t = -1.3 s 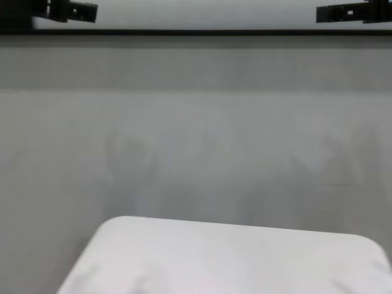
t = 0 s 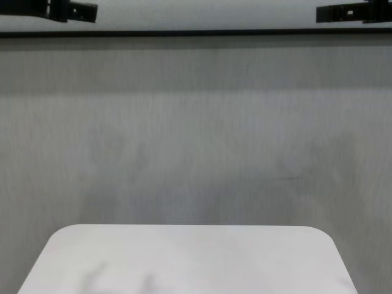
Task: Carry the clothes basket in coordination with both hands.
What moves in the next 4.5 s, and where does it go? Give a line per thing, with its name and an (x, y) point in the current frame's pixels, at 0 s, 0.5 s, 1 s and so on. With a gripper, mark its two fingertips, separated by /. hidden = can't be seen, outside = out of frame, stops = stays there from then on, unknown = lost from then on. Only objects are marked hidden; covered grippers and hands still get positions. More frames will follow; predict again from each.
robot's left gripper: outside outside outside outside outside outside (40, 50)/(89, 65) (51, 119)/(97, 136) (58, 128)/(102, 147) (56, 125)/(101, 144)
robot's right gripper: (316, 12)/(355, 11) (316, 12)/(355, 11) (316, 12)/(355, 11) (316, 12)/(355, 11) (316, 12)/(355, 11) (312, 17)/(350, 17) (286, 82)/(324, 80) (274, 159)/(311, 156) (275, 173)/(312, 170) (276, 168)/(313, 165)

